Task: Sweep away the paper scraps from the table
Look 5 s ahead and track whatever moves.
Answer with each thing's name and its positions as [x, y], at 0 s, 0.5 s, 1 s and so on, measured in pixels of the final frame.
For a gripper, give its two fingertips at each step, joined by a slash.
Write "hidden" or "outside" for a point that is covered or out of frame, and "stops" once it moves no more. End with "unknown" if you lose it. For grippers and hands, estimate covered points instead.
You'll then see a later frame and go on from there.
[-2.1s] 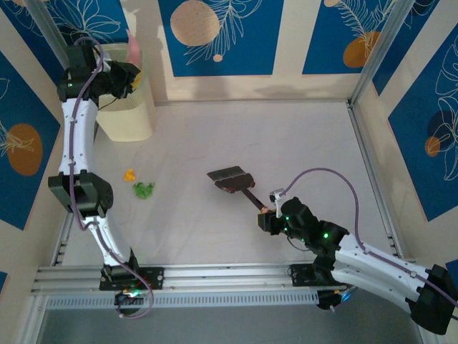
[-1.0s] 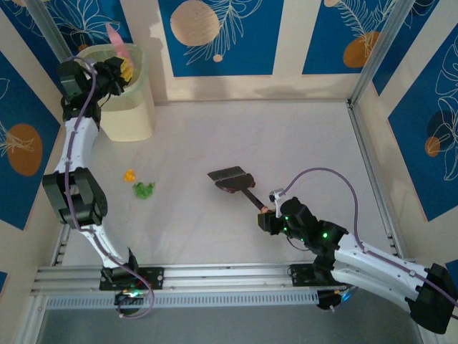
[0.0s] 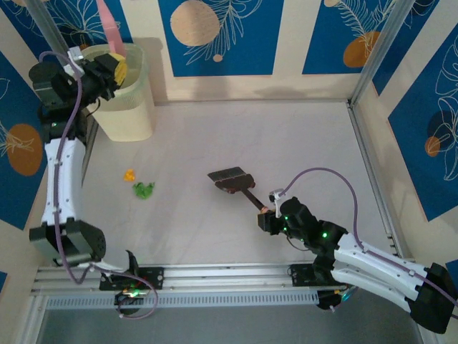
pink dustpan: [112, 30] [140, 99] [145, 150] [132, 158] [124, 158] [138, 158] [161, 166] [196, 186] [226, 201] [230, 200] [230, 202]
dark brown hand brush: [238, 186] [231, 190] [203, 198] [162, 191] [155, 192] [202, 186] [241, 180] [270, 174] [282, 168] [276, 159] [256, 160]
green paper scrap: [143, 190] [143, 190] [143, 190] hidden hidden hidden [224, 174] [236, 173] [241, 173] stops
robot's left gripper: [126, 64]/[125, 59] [150, 127]/[152, 124] [146, 185]/[150, 183] [136, 191]/[141, 189] [129, 190]/[134, 187] [134, 189]/[139, 187] [162, 195]/[166, 195] [182, 211]/[186, 213] [204, 225]/[208, 227] [208, 222]/[212, 225] [209, 224]/[212, 227]
robot's right gripper: [259, 215]/[264, 213] [258, 215]/[264, 213] [232, 222]/[237, 217] [188, 211]/[193, 205] [182, 208]/[187, 202] [218, 211]/[223, 206] [262, 201]/[269, 199] [283, 185]/[290, 188] [288, 190]/[295, 193] [283, 176]/[290, 179] [264, 174]/[271, 174]

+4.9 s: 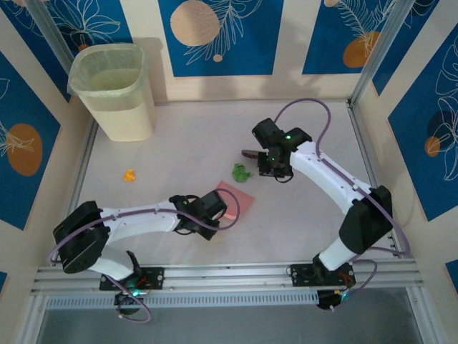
pink dustpan: [230, 202] [227, 200] [225, 199] [225, 199] [225, 198] [223, 194] [198, 164] [167, 126] [140, 89] [135, 54] [130, 40]
dark brown hand brush: [257, 156] [251, 174] [247, 185] [257, 180] [257, 191] [256, 188] [248, 186] [237, 185] [223, 190] [210, 199] [211, 195]
green paper scrap: [241, 173] [241, 183] [235, 195] [226, 201] [226, 201] [222, 197] [196, 167] [166, 130] [140, 93] [131, 60] [124, 47]
robot's left gripper: [208, 225]/[212, 228] [206, 223]/[210, 225] [205, 222]/[209, 224] [206, 222]/[210, 224] [205, 221]/[209, 224] [204, 219]/[208, 222] [194, 211]/[199, 213] [164, 178]/[170, 180] [142, 129]/[148, 128] [138, 93]/[143, 90] [135, 71]/[137, 67]
robot's right gripper: [267, 172]/[274, 172] [263, 188]/[270, 187] [256, 210]/[263, 209] [272, 198]/[279, 199] [273, 208]/[281, 207] [272, 214]/[279, 213] [295, 207]/[301, 207] [276, 207]/[282, 207] [244, 215]/[250, 212] [234, 223]/[240, 218] [235, 218]/[241, 214]

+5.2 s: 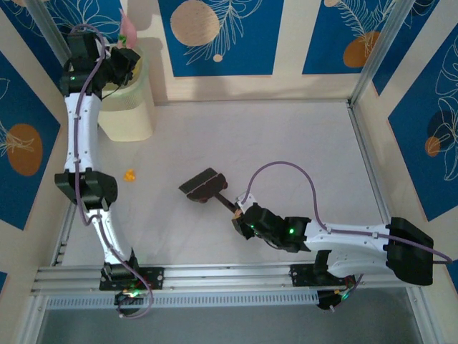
pink dustpan: [127, 34] [123, 39] [125, 39] [152, 44] [171, 64] [160, 143] [142, 152] [132, 151] [122, 150] [112, 149] [116, 149]
dark brown hand brush: [211, 193] [212, 194] [212, 195] [214, 191] [215, 189] [213, 193] [170, 185] [172, 183] [174, 180] [177, 178] [221, 177]
robot's left gripper: [138, 63]/[140, 59] [136, 63]/[136, 58] [137, 62]/[137, 57] [137, 58]/[137, 53] [181, 105]/[185, 103] [154, 178]/[159, 178] [138, 186]/[144, 186] [116, 185]/[121, 183] [117, 185]/[122, 184] [118, 185]/[124, 184] [121, 186]/[126, 184]
robot's right gripper: [236, 217]/[241, 213] [236, 219]/[241, 214] [236, 219]/[241, 215] [237, 218]/[242, 213] [239, 214]/[245, 210] [236, 219]/[242, 215] [195, 208]/[201, 203] [162, 197]/[168, 193] [160, 196]/[165, 191] [200, 202]/[205, 199] [236, 204]/[243, 202]

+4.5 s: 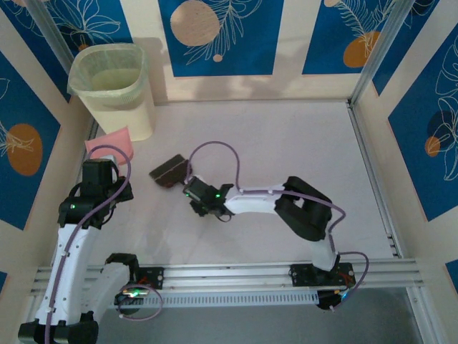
pink dustpan: [112, 149] [116, 149] [132, 151] [171, 165] [210, 188] [215, 194] [214, 194] [212, 193] [211, 191] stops
dark brown hand brush: [177, 178] [221, 177] [255, 171] [263, 169] [260, 161] [242, 150] [229, 153] [221, 163] [222, 175] [223, 175] [233, 167]
orange paper scrap: hidden hidden [224, 173] [224, 173] [224, 173] [224, 173] [224, 173] [224, 174] [223, 180] [220, 187] [220, 186]
robot's left gripper: [118, 185]/[124, 184] [121, 186]/[126, 184] [134, 186]/[140, 185] [166, 192]/[172, 193] [194, 213]/[198, 215] [200, 218]/[204, 220] [198, 217]/[202, 219] [197, 218]/[201, 220] stops
robot's right gripper: [199, 202]/[204, 199] [235, 204]/[242, 202] [266, 198]/[273, 198] [273, 191]/[280, 193] [268, 181]/[275, 184] [256, 168]/[262, 170] [237, 162]/[243, 165] [236, 177]/[243, 180] [238, 192]/[244, 195] [243, 188]/[248, 192] [251, 183]/[255, 187]

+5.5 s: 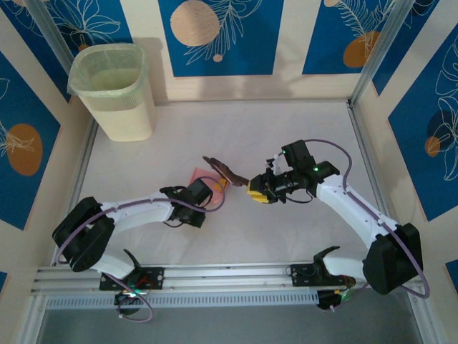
pink dustpan: [208, 189] [206, 187] [202, 173] [184, 137] [158, 94] [137, 62] [127, 42] [124, 37] [119, 36] [117, 34] [117, 33]
dark brown hand brush: [230, 175] [244, 175] [264, 174] [253, 179] [231, 187] [223, 191] stops
orange paper scrap: [220, 186] [218, 185] [211, 174] [200, 160] hidden [132, 79] [123, 58] hidden hidden hidden hidden
robot's left gripper: [194, 216]/[198, 218] [193, 216]/[198, 217] [190, 209]/[194, 210] [179, 178]/[184, 179] [159, 134]/[165, 133] [145, 102]/[149, 99] [140, 74]/[143, 69] [143, 63]/[144, 58] [139, 58]/[138, 53] stops
robot's right gripper: [248, 192]/[252, 196] [263, 191]/[268, 194] [280, 201]/[285, 204] [266, 208]/[271, 209] [252, 214]/[257, 213] [247, 217]/[252, 215] stops

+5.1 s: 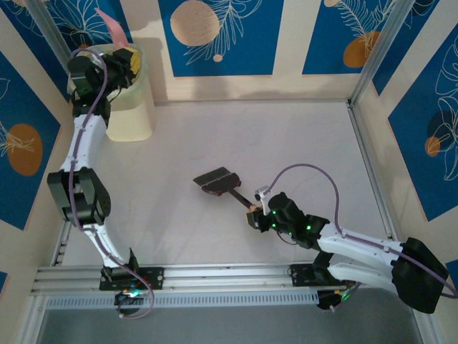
pink dustpan: [117, 32] [162, 71] [196, 115] [186, 175] [188, 178] [195, 176] [198, 175] stops
dark brown hand brush: [225, 188] [231, 182] [241, 177] [258, 178] [254, 178] [247, 175] stops
robot's left gripper: [138, 57]/[137, 52] [178, 79]/[180, 75] [195, 157]/[200, 156] [183, 207]/[188, 207] [181, 217]/[186, 217] [192, 206]/[197, 206] [195, 202]/[203, 202] [194, 196]/[210, 197] [166, 181]/[191, 179] [148, 151]/[174, 143] [115, 156]/[132, 138]
robot's right gripper: [248, 213]/[254, 210] [253, 206]/[258, 204] [258, 206]/[264, 204] [270, 206]/[277, 205] [266, 206]/[273, 205] [258, 207]/[265, 205] [256, 209]/[263, 207] [250, 208]/[268, 204] [267, 197]/[289, 198] [274, 189]/[299, 194] [291, 154]/[315, 162]

